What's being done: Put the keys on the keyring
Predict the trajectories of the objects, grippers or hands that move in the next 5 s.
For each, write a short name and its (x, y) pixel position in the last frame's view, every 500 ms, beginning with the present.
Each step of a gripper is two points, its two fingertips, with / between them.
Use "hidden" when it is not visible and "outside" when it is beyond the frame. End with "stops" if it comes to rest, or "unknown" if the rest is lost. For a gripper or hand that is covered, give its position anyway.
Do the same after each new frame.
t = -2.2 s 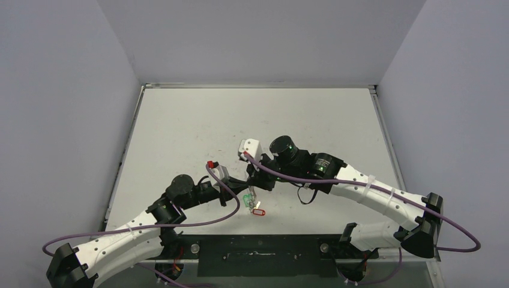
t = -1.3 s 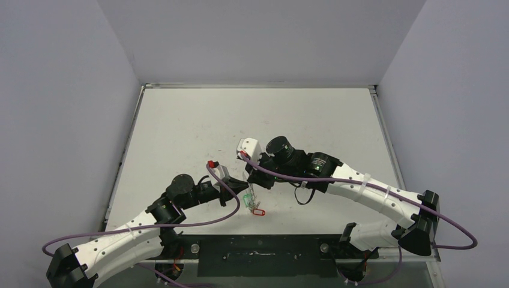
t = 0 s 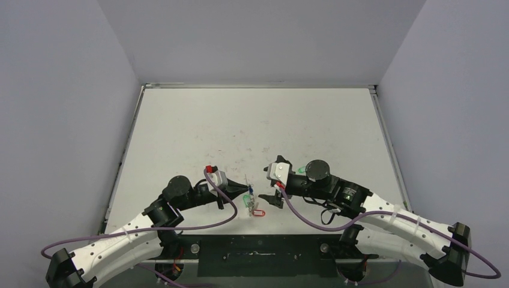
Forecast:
robot's right gripper: (259, 195)/(263, 169) (253, 190)/(254, 174) (251, 191)/(251, 181) (249, 191)/(249, 188) stops

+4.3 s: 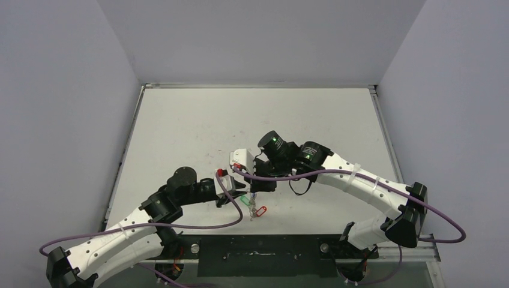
robot's right gripper: (251, 191)/(251, 189) (250, 191)/(250, 189) (249, 192)/(249, 182) (259, 186)/(260, 170) (252, 189)/(251, 178) (248, 187)/(248, 183) (251, 189)/(251, 186) stops

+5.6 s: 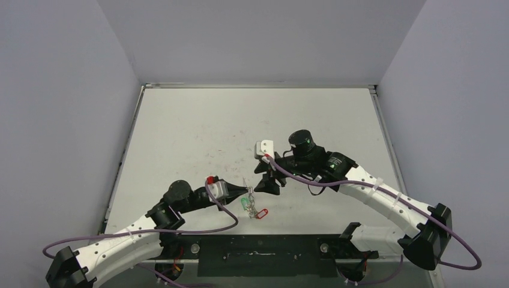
robot's right gripper: (254, 190)/(254, 173) (251, 194)/(249, 183) (250, 188)/(250, 184) (252, 188)/(252, 186) (253, 192)/(252, 178) (247, 188)/(246, 180) (247, 188)/(247, 186) stops

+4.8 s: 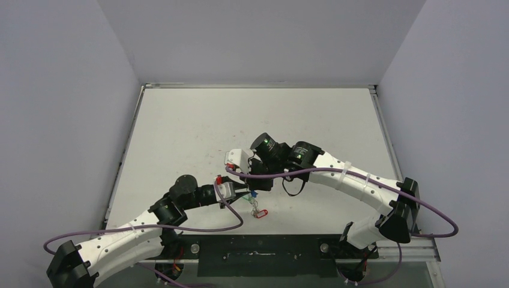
robot's right gripper: (251, 189)/(251, 187) (250, 189)/(251, 187) (250, 189)/(250, 187) (250, 189)/(250, 187) (251, 191)/(252, 176) (256, 189)/(256, 175) (252, 188)/(251, 181) (250, 186)/(250, 184) (250, 186)/(250, 184) (252, 190)/(252, 178) (249, 186)/(249, 176)

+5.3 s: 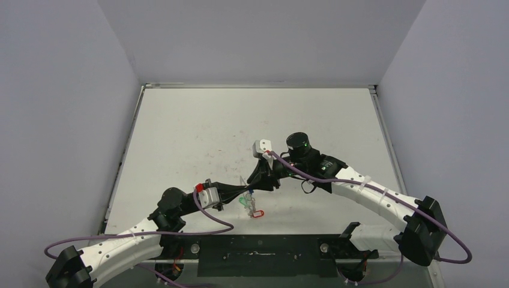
robot's right gripper: (247, 187)/(247, 181) (247, 186)/(247, 184) (252, 187)/(252, 185) (248, 187)/(248, 185) (249, 189)/(250, 187) (249, 189)/(249, 186) (249, 188)/(249, 185) (253, 186)/(254, 171) (252, 192)/(251, 180) (252, 189)/(251, 186) (252, 189)/(252, 186)

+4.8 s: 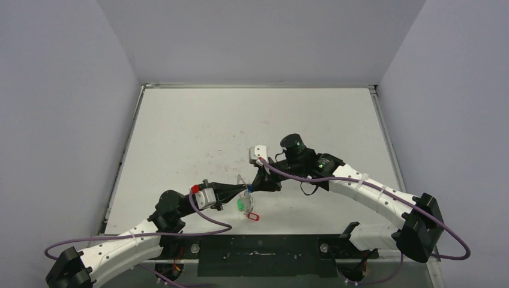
robot's right gripper: (252, 189)/(251, 186) (251, 190)/(251, 188) (252, 193)/(252, 179) (250, 190)/(249, 179) (246, 191)/(245, 186) (246, 190)/(246, 188) (250, 188)/(250, 185) (247, 188)/(247, 186) (247, 189)/(247, 187) (245, 192)/(246, 179) (251, 188)/(252, 174)

